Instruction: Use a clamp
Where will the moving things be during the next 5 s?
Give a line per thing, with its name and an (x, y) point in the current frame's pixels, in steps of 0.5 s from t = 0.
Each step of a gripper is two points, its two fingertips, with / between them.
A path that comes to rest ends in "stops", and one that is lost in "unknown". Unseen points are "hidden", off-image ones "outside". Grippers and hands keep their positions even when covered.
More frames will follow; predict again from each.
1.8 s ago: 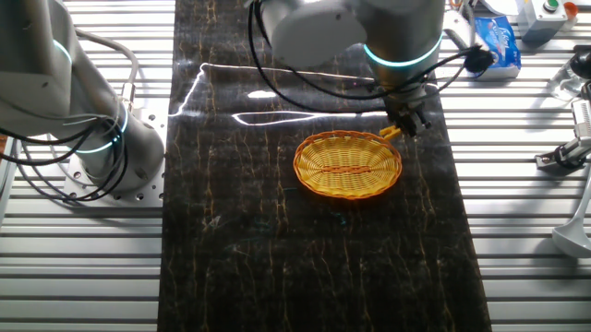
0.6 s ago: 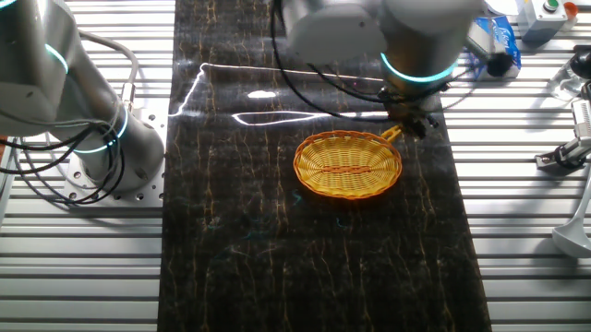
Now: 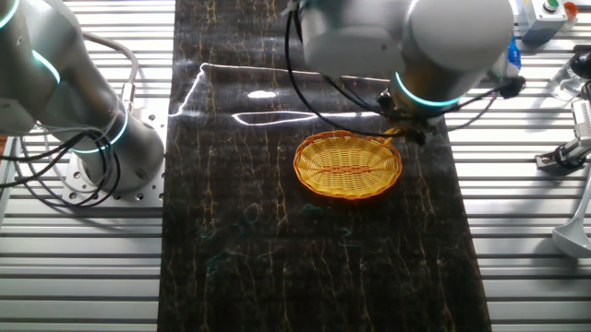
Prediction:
yellow clothespin: (390, 136) (386, 137) (390, 136) (394, 135) (397, 136) (398, 139) (398, 141) (398, 143) (398, 145) hidden hidden

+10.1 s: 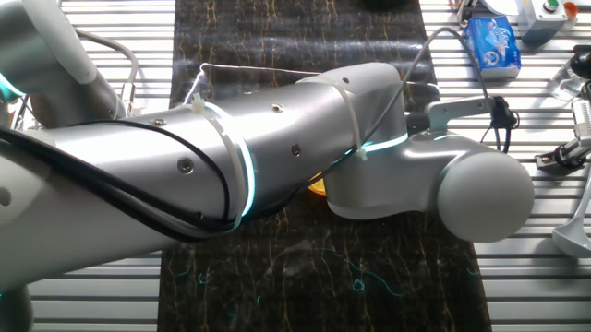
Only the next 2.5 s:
gripper: (390, 139)/(397, 138) (384, 139)/(402, 136) (385, 130)/(404, 129) (388, 102)/(407, 107) (396, 72)/(398, 73) (388, 69)/(388, 69)

